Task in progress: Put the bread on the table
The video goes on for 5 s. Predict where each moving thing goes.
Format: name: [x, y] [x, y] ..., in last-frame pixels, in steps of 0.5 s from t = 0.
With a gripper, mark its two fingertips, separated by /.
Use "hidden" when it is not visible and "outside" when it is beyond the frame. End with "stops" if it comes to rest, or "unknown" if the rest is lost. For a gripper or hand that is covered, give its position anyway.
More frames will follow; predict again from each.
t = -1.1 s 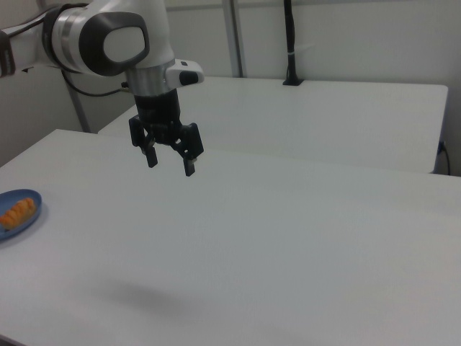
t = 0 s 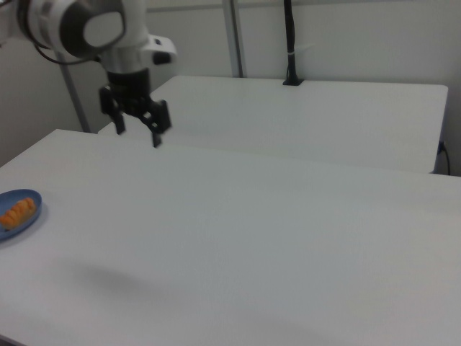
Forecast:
golden bread roll: [17, 214] [17, 214] [17, 214] [17, 214] [16, 213] [11, 200] [3, 175] [24, 141] [92, 169] [162, 199] [208, 230]
gripper: [159, 146]/[125, 135] [84, 133]/[53, 124] [35, 158]/[9, 151] [27, 203]/[3, 198] [20, 215]/[3, 212] [12, 207]/[8, 206] [1, 175]/outside [25, 142]/[22, 142] [106, 139]/[103, 139] [189, 190]/[186, 190] [214, 234]/[206, 232]

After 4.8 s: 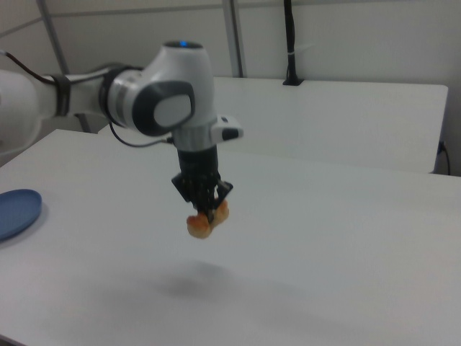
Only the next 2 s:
golden bread roll: [207, 219] [208, 252] [207, 258] [206, 263] [205, 269]
gripper: [210, 221]/[204, 219] [213, 253]/[204, 251] [211, 263]/[198, 260] [217, 270]/[195, 266] [229, 244]/[195, 238]

